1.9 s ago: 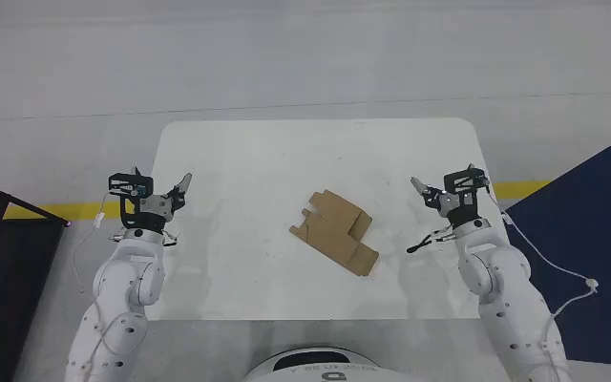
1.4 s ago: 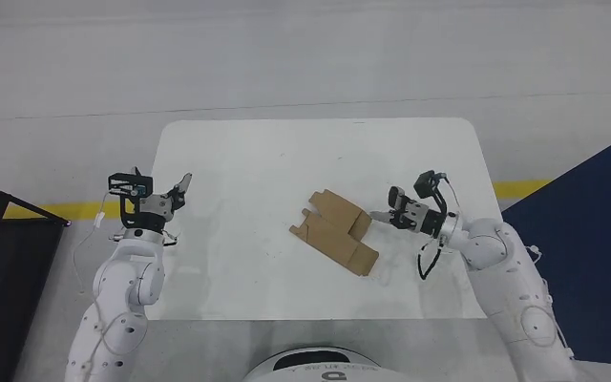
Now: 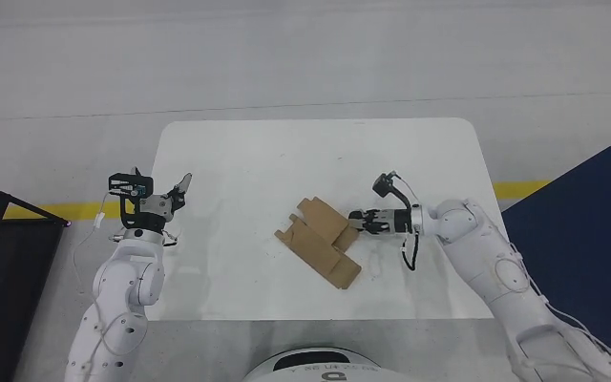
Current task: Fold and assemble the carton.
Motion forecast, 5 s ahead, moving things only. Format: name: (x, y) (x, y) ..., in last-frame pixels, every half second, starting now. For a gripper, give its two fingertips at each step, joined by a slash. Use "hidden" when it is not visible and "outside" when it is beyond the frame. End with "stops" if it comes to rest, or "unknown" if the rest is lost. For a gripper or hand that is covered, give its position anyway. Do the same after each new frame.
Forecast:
brown cardboard carton: (319, 242) (326, 204) (323, 194) (319, 188) (315, 190) (310, 191) (307, 192) (301, 195) (298, 197) (302, 210) (306, 220)
robot's left gripper: (135, 170)/(198, 179) (135, 170)/(198, 179) (138, 166)/(202, 179) (225, 203)/(249, 219) (236, 204)/(251, 209) (269, 197)/(271, 196) (269, 200)/(267, 203) (286, 197)/(287, 198) (287, 197)/(287, 197) (289, 212)/(290, 213) (293, 222)/(294, 223)
robot's right gripper: (347, 221)/(347, 221) (359, 194)/(359, 194) (363, 188)/(364, 188) (361, 177)/(361, 177) (368, 177)/(368, 176) (352, 183)/(352, 183) (350, 179)/(350, 179) (343, 182)/(343, 182) (341, 186)/(337, 182) (352, 200)/(335, 196) (327, 213)/(324, 214)

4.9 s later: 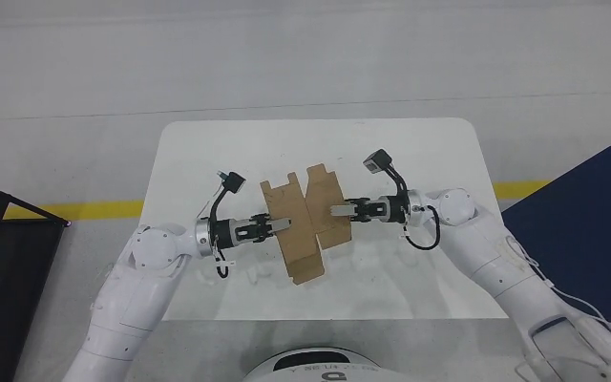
brown cardboard carton: (305, 222) (309, 214) (337, 172) (352, 140) (367, 108) (382, 76) (308, 155) (312, 165) (307, 193) (307, 212) (309, 218)
robot's left gripper: (293, 221)/(294, 223) (280, 212)/(284, 218) (212, 184)/(211, 188) (213, 184)/(211, 188) (213, 184)/(211, 188) (213, 184)/(211, 188) (213, 184)/(211, 188) (213, 184)/(211, 188) (214, 183)/(213, 188) (268, 188)/(251, 184) (272, 198)/(257, 192)
robot's right gripper: (332, 210)/(326, 210) (327, 204)/(327, 204) (357, 168)/(357, 168) (378, 148)/(377, 148) (383, 123)/(383, 124) (373, 109)/(373, 110) (327, 147)/(327, 148) (327, 161)/(327, 162) (324, 170)/(324, 170) (322, 201)/(322, 201) (321, 204)/(321, 205)

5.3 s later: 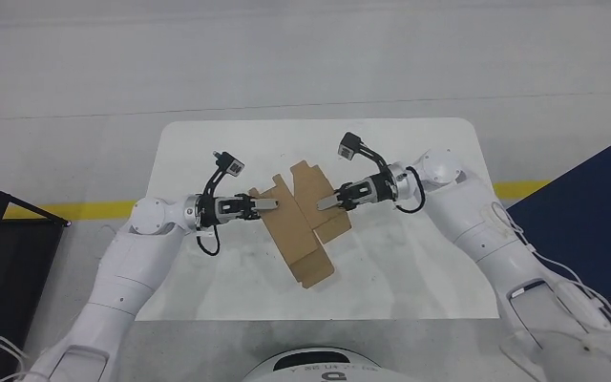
brown cardboard carton: (303, 222) (291, 200) (285, 188) (281, 181) (283, 181) (288, 182) (292, 184) (295, 186) (298, 189) (300, 191) (302, 196)
robot's left gripper: (283, 204)/(276, 201) (276, 192)/(273, 190) (271, 182)/(269, 180) (266, 177)/(262, 176) (270, 179)/(267, 177) (269, 180)/(265, 178) (271, 187)/(253, 178) (275, 187)/(258, 177) (273, 187)/(258, 172) (262, 185)/(243, 169) (264, 191)/(252, 181)
robot's right gripper: (315, 207)/(315, 207) (324, 180)/(322, 189) (332, 184)/(324, 193) (323, 180)/(319, 192) (311, 177)/(314, 184) (310, 181)/(310, 181) (320, 175)/(320, 175) (312, 183)/(312, 183) (308, 193)/(308, 193) (324, 188)/(324, 188) (327, 192)/(327, 192)

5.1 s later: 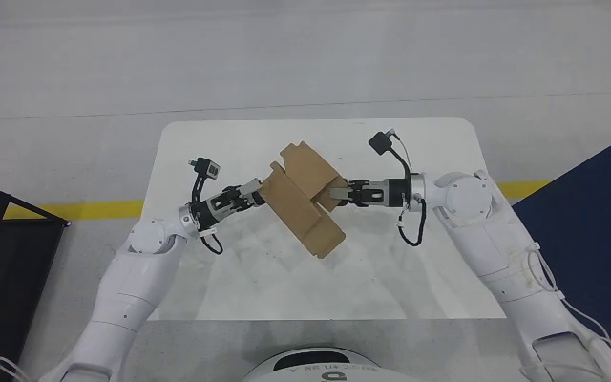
brown cardboard carton: (303, 197) (298, 200) (296, 197) (287, 186) (288, 184) (290, 184) (296, 187) (307, 191) (311, 187) (314, 183) (309, 185)
robot's left gripper: (266, 190)/(255, 182) (268, 186)/(266, 184) (264, 182)/(260, 180) (251, 173)/(246, 171) (253, 170)/(248, 168) (255, 173)/(250, 171) (263, 180)/(260, 179) (273, 191)/(272, 191) (267, 190)/(259, 194) (277, 206)/(278, 224) (273, 195)/(289, 212)
robot's right gripper: (327, 192)/(327, 192) (320, 196)/(320, 196) (310, 196)/(323, 189) (337, 175)/(345, 173) (330, 197)/(323, 197) (315, 189)/(312, 192) (313, 185)/(311, 189) (312, 186)/(311, 189) (316, 185)/(316, 185) (320, 179)/(320, 179) (309, 197)/(309, 197)

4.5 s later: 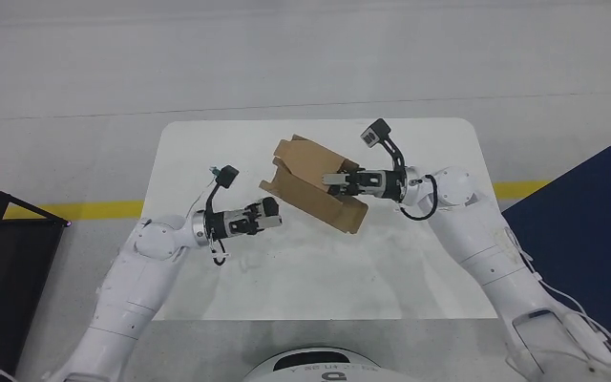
brown cardboard carton: (314, 183) (309, 185) (309, 193) (312, 206) (313, 202) (320, 186) (322, 175) (321, 176) (319, 181) (317, 185) (313, 185)
robot's left gripper: (277, 206)/(278, 224) (273, 195)/(289, 212) (262, 187)/(271, 198) (218, 171)/(209, 167) (223, 175)/(217, 177) (229, 177)/(222, 179) (250, 179)/(237, 192) (254, 171)/(249, 178) (267, 170)/(275, 176) (276, 173)/(292, 180) (280, 172)/(299, 178)
robot's right gripper: (320, 179)/(320, 179) (309, 197)/(309, 197) (306, 201)/(306, 201) (324, 207)/(324, 207) (336, 191)/(335, 192) (337, 165)/(337, 166) (337, 151)/(336, 151) (330, 155)/(329, 156) (323, 159)/(322, 160) (319, 160)/(319, 161) (314, 163)/(314, 163)

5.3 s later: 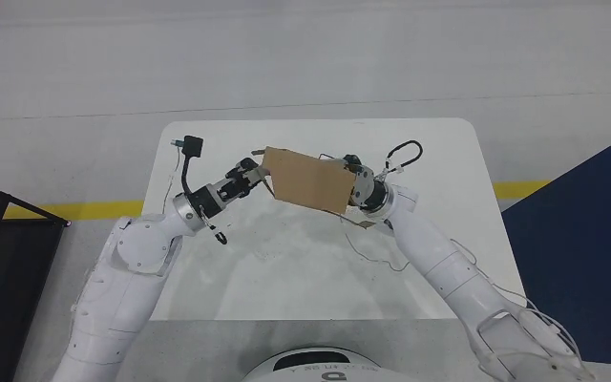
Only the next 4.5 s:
brown cardboard carton: (310, 181) (318, 175) (317, 178) (318, 176) (316, 177) (318, 178) (320, 180) (320, 175) stops
robot's left gripper: (258, 167)/(270, 170) (239, 167)/(247, 174) (271, 172)/(288, 181) (250, 161)/(263, 167) (249, 151)/(267, 166) (262, 151)/(282, 164) (272, 156)/(293, 173) (236, 147)/(251, 155) (254, 158)/(274, 164) (271, 159)/(292, 171)
robot's right gripper: (319, 160)/(319, 160) (328, 152)/(327, 153) (323, 155)/(323, 155) (325, 153)/(325, 154) (323, 155)/(323, 156) (325, 156)/(324, 157) (322, 156)/(322, 156) (324, 154)/(324, 154) (331, 151)/(331, 152) (325, 153)/(324, 153)

